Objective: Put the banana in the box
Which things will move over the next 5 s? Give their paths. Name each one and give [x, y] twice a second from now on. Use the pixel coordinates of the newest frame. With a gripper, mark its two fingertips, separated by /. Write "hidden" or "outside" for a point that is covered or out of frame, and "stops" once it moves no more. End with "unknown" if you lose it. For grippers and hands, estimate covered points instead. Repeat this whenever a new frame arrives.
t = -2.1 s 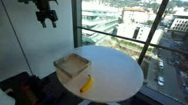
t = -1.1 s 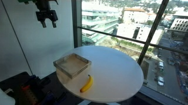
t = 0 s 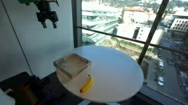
gripper: [55, 28]/[46, 28] [59, 28]/[50, 28] [62, 29]/[53, 27] [64, 30]/[56, 28] [67, 32]/[59, 30] [69, 35]/[62, 32] [72, 39]/[65, 36] [76, 40]/[68, 37] [79, 43]/[71, 39] [82, 47]/[74, 44] [84, 51]/[76, 48]

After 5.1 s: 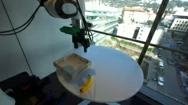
gripper: [85, 52]/[77, 49] [87, 57]/[79, 53] [88, 61]/[80, 57] [89, 64]/[81, 60] [90, 65]/[82, 61] [90, 65]/[82, 61] [91, 66]/[83, 61] [93, 67]/[85, 63] [93, 69]/[85, 65] [92, 73]/[85, 69] [92, 75]/[85, 71]

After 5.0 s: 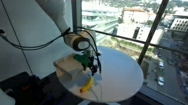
gripper: [92, 75]/[85, 71] [92, 78]/[85, 73] [92, 82]/[85, 77] [94, 84]/[87, 78] [94, 85]/[86, 79] [93, 85]/[86, 80] [93, 87]/[85, 81] [92, 88]/[85, 82] [91, 88]/[86, 84] [90, 88]/[87, 85] [90, 88]/[87, 85]

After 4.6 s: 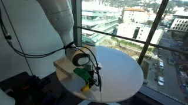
yellow banana: [88, 85] [88, 85] [89, 83] [90, 81] [89, 79] [89, 76] [89, 73] [88, 71] [87, 69] [85, 67] [83, 64]
gripper: [90, 88]/[87, 85] [90, 88]/[87, 85] [92, 86]/[89, 84] [93, 84]/[90, 81] [92, 82]/[89, 79] [92, 79]/[89, 77] [92, 76]/[89, 74] [91, 73]/[88, 71] [90, 71]/[86, 69] [88, 69]/[85, 68] [86, 66]/[83, 65]

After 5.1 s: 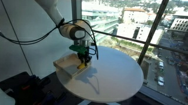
yellow banana: [83, 64] [81, 62] [78, 61] [76, 60] [74, 60] [73, 59] stops
gripper: [86, 66]/[83, 64] [83, 64]/[80, 62] [81, 63]/[77, 62] [79, 62]/[76, 61] [77, 61]/[74, 60] [76, 60]/[73, 59] [76, 60]/[73, 59] [75, 60]/[72, 59] [74, 59]/[71, 58] [74, 60]/[71, 59] [74, 60]/[71, 60]

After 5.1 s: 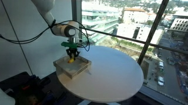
yellow banana: [72, 59] [73, 59] [74, 59] [74, 60] [72, 65] [71, 66] stops
gripper: [75, 60]/[71, 60] [76, 60]/[73, 59] [77, 60]/[74, 59] [78, 60]/[73, 59] [79, 59]/[72, 58] [79, 60]/[72, 58] [79, 59]/[71, 57] [78, 58]/[71, 56] [78, 56]/[71, 54] [77, 54]/[70, 52] [75, 51]/[68, 49]

